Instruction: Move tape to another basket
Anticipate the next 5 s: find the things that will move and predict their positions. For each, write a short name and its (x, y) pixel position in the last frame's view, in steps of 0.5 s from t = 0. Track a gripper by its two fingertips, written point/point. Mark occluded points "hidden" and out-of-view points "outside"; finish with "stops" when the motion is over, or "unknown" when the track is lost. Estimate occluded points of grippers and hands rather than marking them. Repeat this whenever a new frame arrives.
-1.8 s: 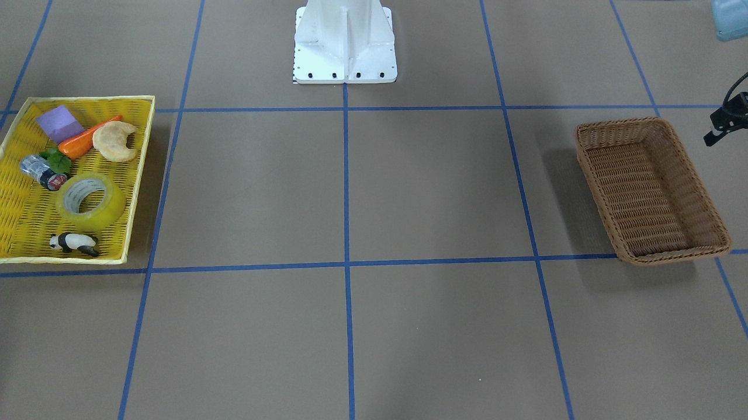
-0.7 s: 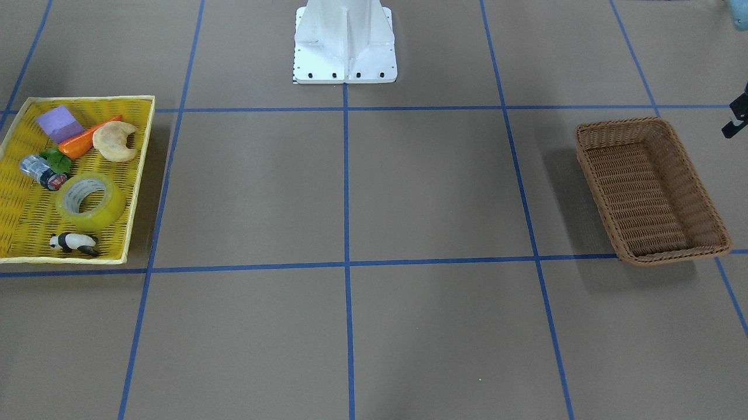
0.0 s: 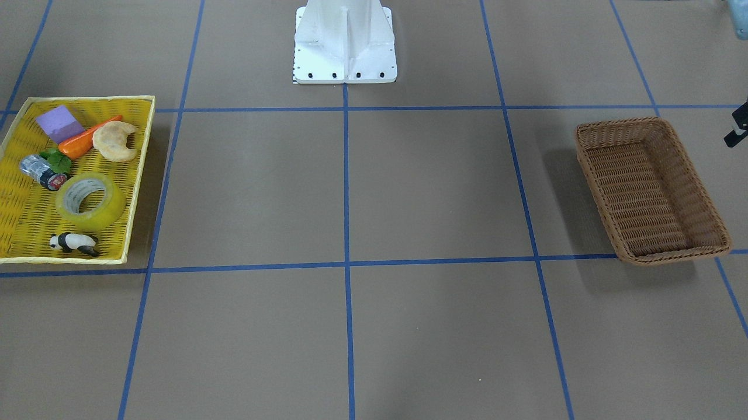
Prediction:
yellow tape roll: (90, 201) (90, 201) (90, 201) (90, 201) (90, 201) (90, 201) (101, 195) (118, 188) (142, 177) (198, 148) (254, 120)
toy panda: (74, 243) (74, 243) (74, 243) (74, 243) (74, 243) (74, 243) (81, 242) (91, 240) (99, 239) stops
robot's left gripper: outside/(729, 144) outside/(730, 147) outside/(729, 146) outside/(729, 147) outside/(729, 148) outside/(729, 148) outside/(729, 147) outside/(729, 147) outside/(729, 147) outside/(729, 148) outside/(712, 153)
robot's right gripper: outside outside (17, 163)/outside (58, 187)/(14, 210) (79, 197)/(38, 219) (91, 202)/(52, 222) (84, 209)/(74, 214) (102, 198)/(93, 203) (121, 189)/(112, 194) (162, 167)/(154, 172) (239, 134)/(232, 140)

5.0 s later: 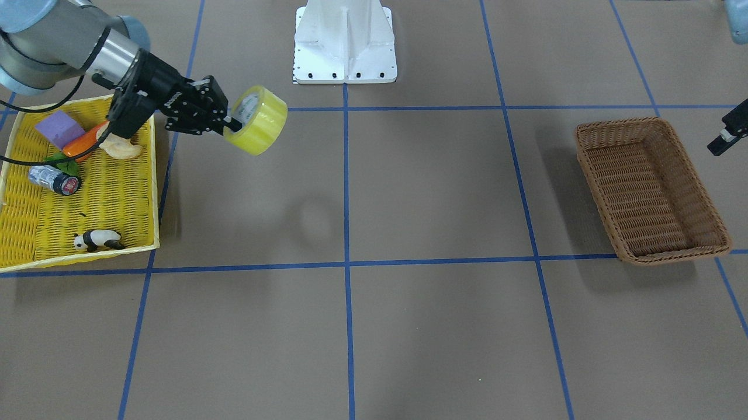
yellow tape roll: (256, 119) (301, 98) (345, 77) (373, 61) (384, 50) (399, 39) (399, 39) (399, 40) (401, 39) (404, 37) (407, 36)
robot's left gripper: outside/(710, 153) (641, 162)/(612, 155) (536, 141)/(515, 126) (472, 103)/(464, 79) (438, 68)/(441, 39) (420, 52)/(424, 22) (419, 39)/(425, 10) (413, 37)/(421, 9) (411, 36)/(418, 11) (408, 31)/(412, 13) (408, 25)/(410, 18)
robot's right gripper: (242, 134)/(235, 139) (309, 108)/(303, 114) (340, 91)/(335, 97) (361, 77)/(356, 84) (371, 72)/(368, 79) (387, 60)/(384, 67) (383, 65)/(381, 72) (388, 60)/(387, 66) (392, 59)/(391, 65) (395, 59)/(393, 65) (395, 53)/(391, 69)

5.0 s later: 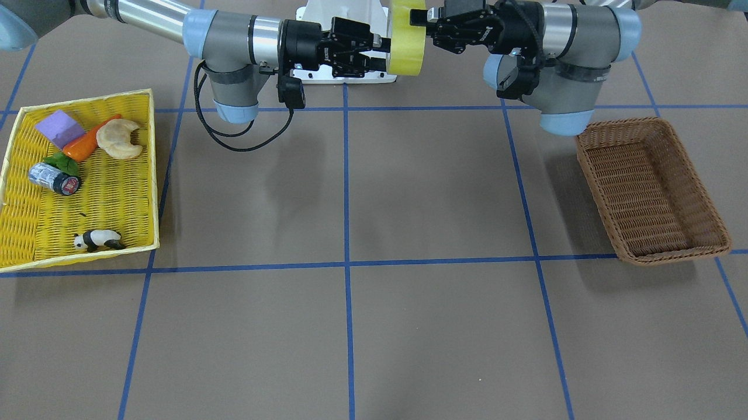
yellow tape roll: (407, 36) (439, 57) (472, 77) (513, 111) (557, 148) (605, 180) (668, 193) (696, 202) (718, 210) (722, 211) (691, 200)
robot's left gripper: (408, 25)/(410, 18) (417, 25)/(419, 18) (466, 58)/(469, 51) (513, 103)/(515, 96) (541, 144)/(542, 138) (597, 172)/(595, 168) (658, 188)/(655, 185) (704, 200)/(699, 198) (729, 209)/(723, 208) (708, 213)/(701, 214) (668, 205)/(660, 206)
robot's right gripper: (394, 53)/(391, 70) (380, 52)/(376, 77) (352, 75)/(347, 105) (304, 115)/(292, 147) (210, 145)/(194, 174) (140, 173)/(120, 197) (91, 207)/(63, 223) (50, 228)/(11, 242) (37, 222)/outside (55, 202)/(5, 219) (68, 193)/(18, 210)

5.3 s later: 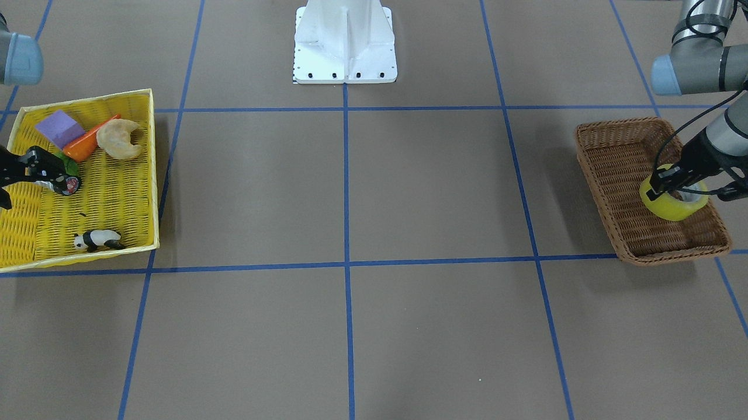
yellow tape roll: (673, 194) (666, 196) (658, 198) stops
robot's left gripper: (659, 194)/(651, 195) (653, 191)/(645, 193) (651, 192)/(643, 193) (665, 187)/(632, 192) (693, 177)/(652, 175) (720, 176)/(675, 169) outside/(714, 168) outside/(740, 167) outside/(727, 162) outside/(728, 164) outside/(729, 170)
robot's right gripper: (69, 189)/(20, 206) (71, 189)/(22, 205) (66, 186)/(17, 202) (45, 175)/outside outside outside outside outside outside stops

